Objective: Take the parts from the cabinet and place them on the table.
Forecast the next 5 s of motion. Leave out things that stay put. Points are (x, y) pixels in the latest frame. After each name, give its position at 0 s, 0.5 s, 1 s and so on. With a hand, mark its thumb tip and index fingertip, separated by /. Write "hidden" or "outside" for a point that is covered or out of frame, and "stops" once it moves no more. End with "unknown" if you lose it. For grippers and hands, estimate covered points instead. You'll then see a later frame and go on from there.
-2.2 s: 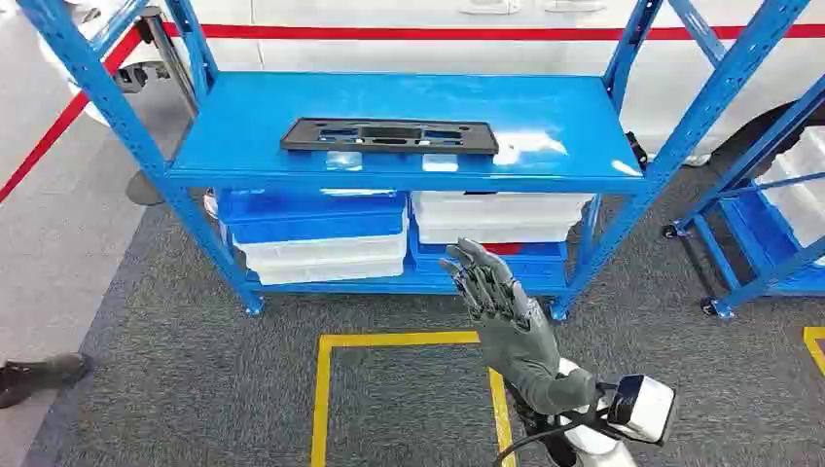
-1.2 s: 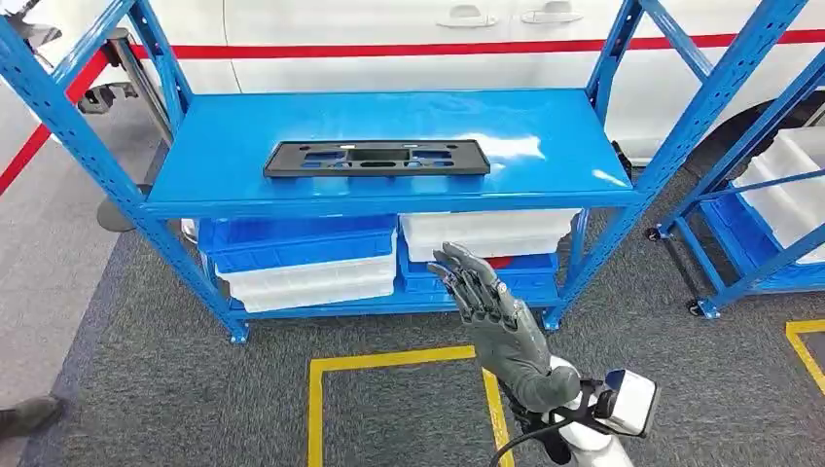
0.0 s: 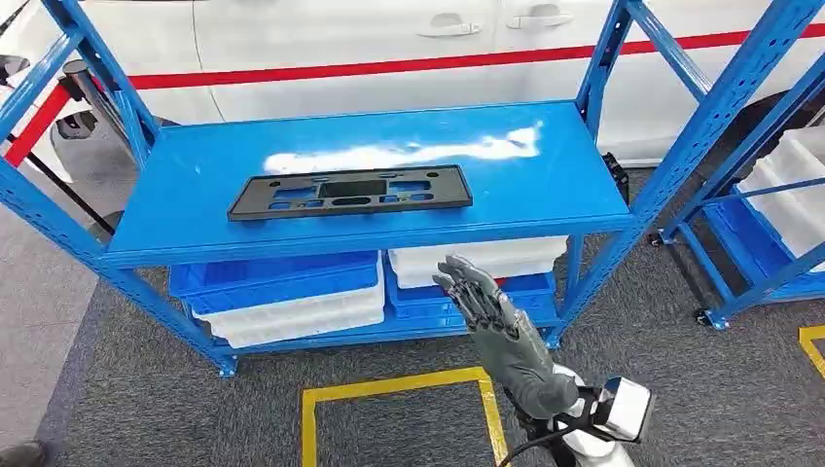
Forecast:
black license plate holder: (351, 192) (361, 209) (358, 229) (353, 250) (361, 269) (369, 288) (361, 293) (369, 293) (373, 292) (377, 285) (386, 269)
right robot hand: (503, 297)/(447, 255) (505, 349)/(434, 266) (511, 392)/(425, 273) (480, 397)/(408, 277) (425, 396)/(382, 284) (370, 395)/(356, 292) (368, 378)/(332, 309) (360, 369)/(317, 309) (353, 353)/(308, 296) (366, 321)/(324, 263) (392, 294)/(373, 266)

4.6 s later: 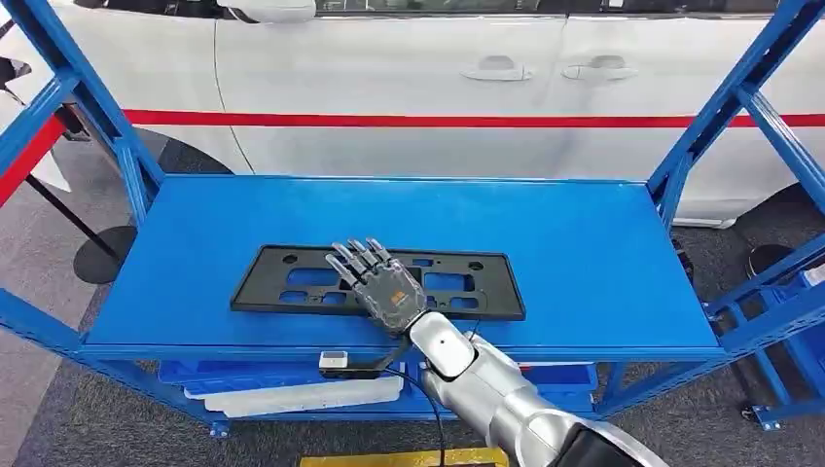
black license plate holder: (380, 283) (388, 266) (378, 252) (402, 223) (530, 165) (532, 230) (560, 256) (574, 269) (571, 259) (575, 252) (587, 251)
right robot hand: (370, 316)/(327, 257) (397, 289)/(384, 268) (398, 278)/(381, 256) (418, 265)/(409, 242) (489, 273)/(529, 245) (481, 373)/(524, 326) (493, 403)/(550, 350) (506, 411)/(555, 355) (507, 402)/(556, 347) (511, 395)/(560, 341) (518, 388)/(567, 334)

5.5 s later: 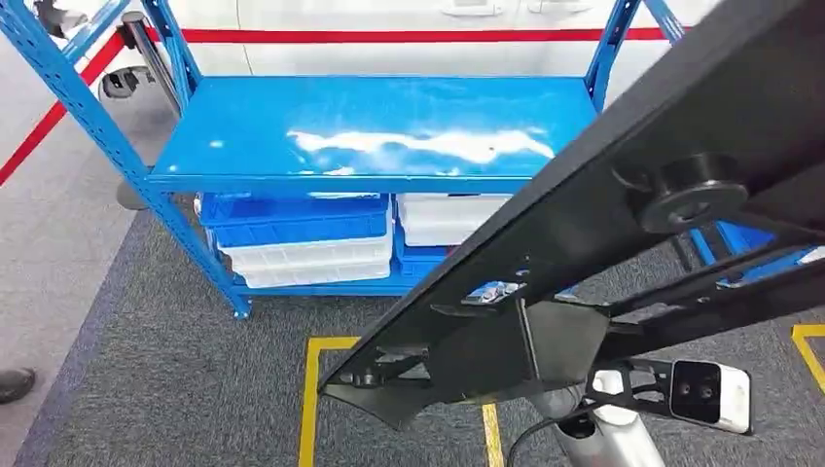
black license plate holder: (599, 250) (605, 273) (612, 317) (611, 338) (606, 343) (526, 253) (567, 240) (608, 281) (590, 279) (562, 266) (551, 271)
right robot hand: (526, 382)/(575, 328) (527, 397)/(581, 343) (533, 428)/(587, 374) (526, 452)/(575, 397) (523, 452)/(575, 395) (495, 366)/(534, 330) (521, 372)/(549, 297) (547, 403)/(580, 323) (539, 403)/(565, 320) (526, 397)/(544, 315) (517, 395)/(529, 313)

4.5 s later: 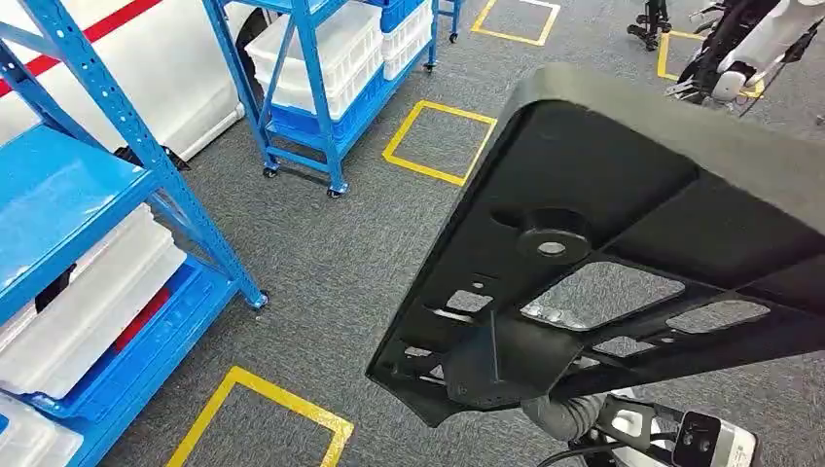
black license plate holder: (562, 266) (551, 271) (540, 276) (528, 281) (526, 288) (518, 303) (510, 314) (505, 316) (508, 337) (509, 351) (505, 346)
right robot hand: (526, 397)/(544, 315) (517, 395)/(529, 313) (509, 392)/(513, 311) (500, 390)/(498, 310) (498, 396)/(493, 315) (490, 410)/(480, 329) (484, 417)/(473, 336) (481, 419)/(469, 338) (477, 424)/(465, 344) (474, 425)/(460, 346) (473, 418)/(458, 341)

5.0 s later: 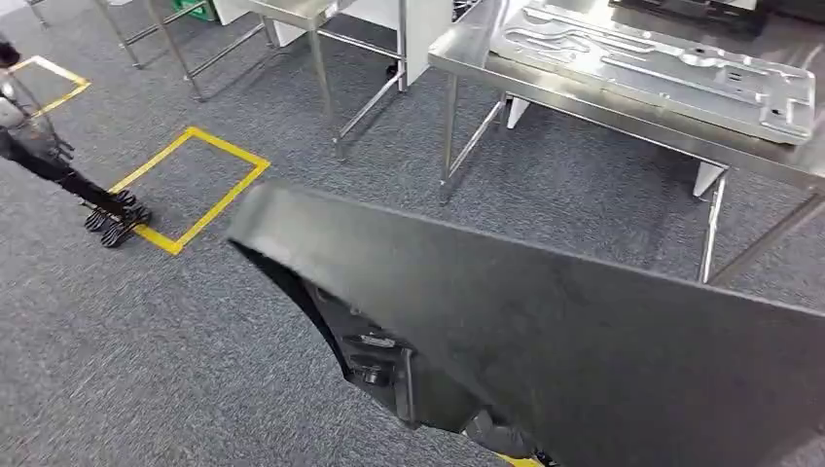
black license plate holder: (505, 346) (502, 344) (499, 340) (494, 322) (489, 297) (488, 295) (492, 289) (502, 284) (520, 277) (528, 281) (549, 266)
right robot hand: (473, 418)/(458, 341) (474, 415)/(454, 341) (472, 411)/(449, 339) (463, 404)/(440, 331) (459, 397)/(434, 324) (456, 396)/(432, 323) (456, 395)/(434, 321) (461, 397)/(443, 320) (472, 402)/(463, 319) (481, 410)/(474, 325) (486, 405)/(487, 317)

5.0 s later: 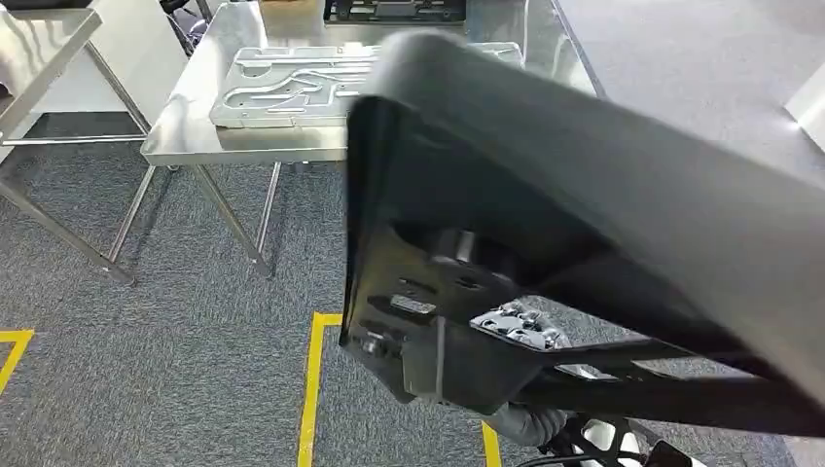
black license plate holder: (549, 266) (544, 285) (547, 287) (545, 278) (531, 281) (554, 279) (575, 304) (589, 290) (582, 269) (491, 220) (400, 172)
right robot hand: (486, 405)/(487, 317) (489, 415)/(486, 330) (492, 419)/(488, 335) (491, 414)/(487, 331) (486, 410)/(480, 326) (489, 415)/(487, 330) (513, 433)/(523, 346) (526, 438)/(541, 353) (526, 419)/(541, 341) (477, 308)/(474, 255) (428, 197)/(407, 169)

